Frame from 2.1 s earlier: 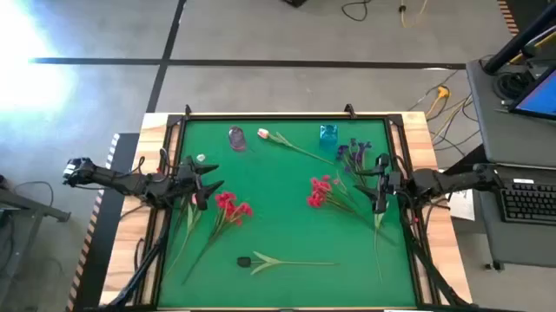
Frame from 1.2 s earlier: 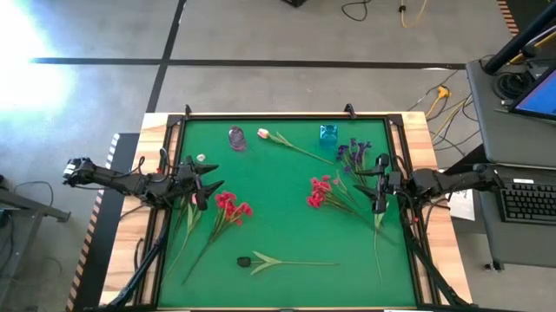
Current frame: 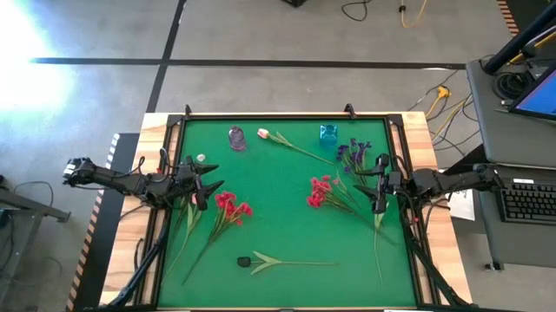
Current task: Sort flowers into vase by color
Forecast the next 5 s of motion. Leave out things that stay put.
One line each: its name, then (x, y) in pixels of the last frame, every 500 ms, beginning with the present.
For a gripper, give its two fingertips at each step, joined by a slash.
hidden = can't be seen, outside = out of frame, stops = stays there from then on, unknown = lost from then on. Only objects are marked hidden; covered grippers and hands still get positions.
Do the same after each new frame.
robot's left gripper: (219, 167)/(224, 181) (218, 164)/(222, 176) (213, 157)/(216, 170) (211, 152)/(216, 163) (210, 145)/(218, 158) (225, 152)/(232, 167) (226, 149)/(234, 163) (225, 149)/(234, 163) (226, 150)/(236, 164) (233, 154)/(242, 168) (233, 152)/(243, 166)
robot's right gripper: (351, 188)/(352, 177) (351, 188)/(352, 177) (351, 186)/(351, 177) (353, 179)/(352, 172) (343, 179)/(344, 172) (344, 179)/(349, 172) (346, 197)/(353, 185) (348, 208)/(357, 194) (338, 214)/(346, 200) (336, 214)/(341, 206) (334, 209)/(334, 209)

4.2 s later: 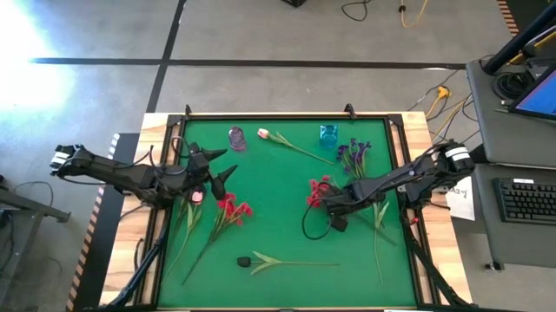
red flower bunch: (339, 202) (336, 199) (333, 195) (328, 190) (318, 175) (309, 159) (324, 139) (333, 117) (344, 94) (352, 84) (350, 83)
robot's left gripper: (228, 151)/(238, 166) (235, 154)/(244, 168) (234, 155)/(243, 168) (240, 165)/(247, 181) (247, 173)/(252, 189) (254, 168)/(261, 183) (256, 169)/(262, 185) (250, 165)/(256, 181) (244, 162)/(251, 178) stops
robot's right gripper: (336, 216)/(343, 201) (336, 212)/(338, 208) (330, 208)/(330, 208) (327, 188)/(327, 187) (308, 171)/(308, 171) (307, 162)/(307, 161) (320, 139)/(320, 139) (315, 130)/(315, 129) (341, 94)/(341, 94) (351, 83)/(352, 83) (345, 85)/(346, 85)

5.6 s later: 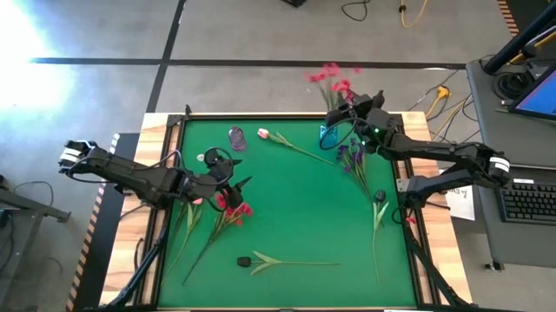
robot's left gripper: (242, 162)/(251, 177) (242, 162)/(251, 177) (242, 162)/(251, 177) (242, 163)/(251, 177) (238, 179)/(245, 193) (224, 201)/(231, 213) (209, 220)/(219, 230) (188, 214)/(200, 224) (190, 218)/(203, 225) (195, 221)/(199, 223) (200, 225)/(200, 225)
robot's right gripper: (338, 91)/(345, 89) (337, 93)/(347, 90) (339, 102)/(353, 97) (338, 109)/(351, 103) (341, 116)/(352, 110) (339, 123)/(349, 116) (345, 142)/(355, 136) stops

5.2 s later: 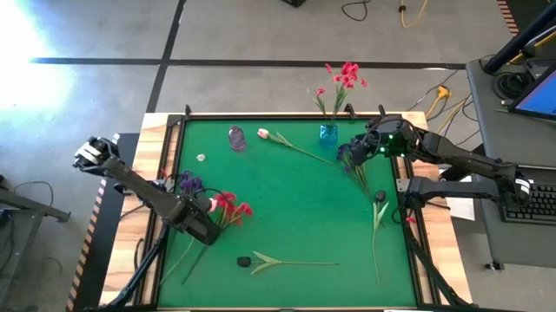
pink tulip: (195, 232) (220, 221) (262, 201) (289, 184) (299, 176) (299, 172) (303, 165) (329, 141) (347, 115) (352, 102) (347, 102)
robot's left gripper: (202, 225)/(202, 225) (233, 214)/(233, 214) (279, 189)/(279, 189) (300, 189)/(300, 189) (306, 178)/(306, 178) (307, 173)/(307, 173) (305, 169)/(306, 175) (280, 167)/(283, 181) (278, 174)/(281, 189) (284, 184)/(286, 196) (283, 185)/(285, 197)
robot's right gripper: (344, 145)/(354, 137) (343, 144)/(353, 136) (333, 158)/(340, 146) (324, 175)/(326, 159) (313, 190)/(312, 172) (301, 181)/(302, 170) (303, 173)/(303, 172) (325, 144)/(325, 144) (341, 119)/(342, 118) (348, 101)/(349, 101) (341, 103)/(341, 103)

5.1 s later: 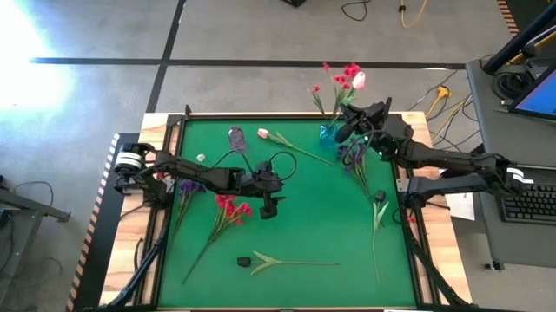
pink tulip: (346, 102) (344, 112) (343, 120) (344, 122) (345, 126) stops
robot's left gripper: (283, 185)/(285, 197) (287, 185)/(288, 196) (276, 184)/(279, 195) (267, 183)/(270, 194) (260, 185)/(263, 196) (247, 190)/(252, 199) (214, 195)/(222, 203) (201, 198)/(210, 205) (200, 204)/(211, 209) (200, 205)/(211, 210) (198, 199)/(209, 204)
robot's right gripper: (341, 103)/(341, 103) (339, 108)/(340, 107) (339, 113)/(345, 110) (337, 117)/(349, 111) (337, 123)/(352, 115) (343, 132)/(356, 125) (344, 138)/(357, 131) stops

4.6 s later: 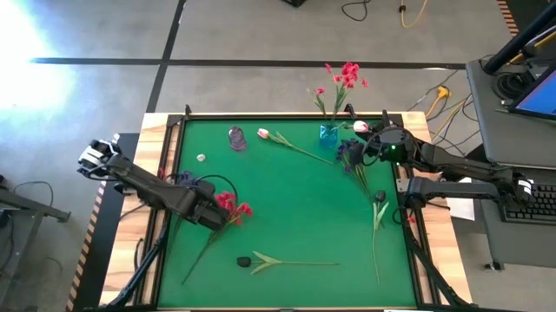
purple flower bunch: (185, 198) (185, 198) (185, 198) (186, 199) (188, 201) (192, 203) (203, 204) (214, 201) (215, 200) (216, 200) (209, 194)
robot's left gripper: (200, 205)/(211, 210) (194, 198)/(205, 203) (182, 200)/(193, 204) (183, 201)/(194, 204) (182, 202)/(191, 204) (188, 203)/(191, 204) (208, 203)/(208, 203) (219, 198)/(220, 199) (211, 196)/(223, 202) (210, 201)/(220, 206) (208, 199)/(208, 199)

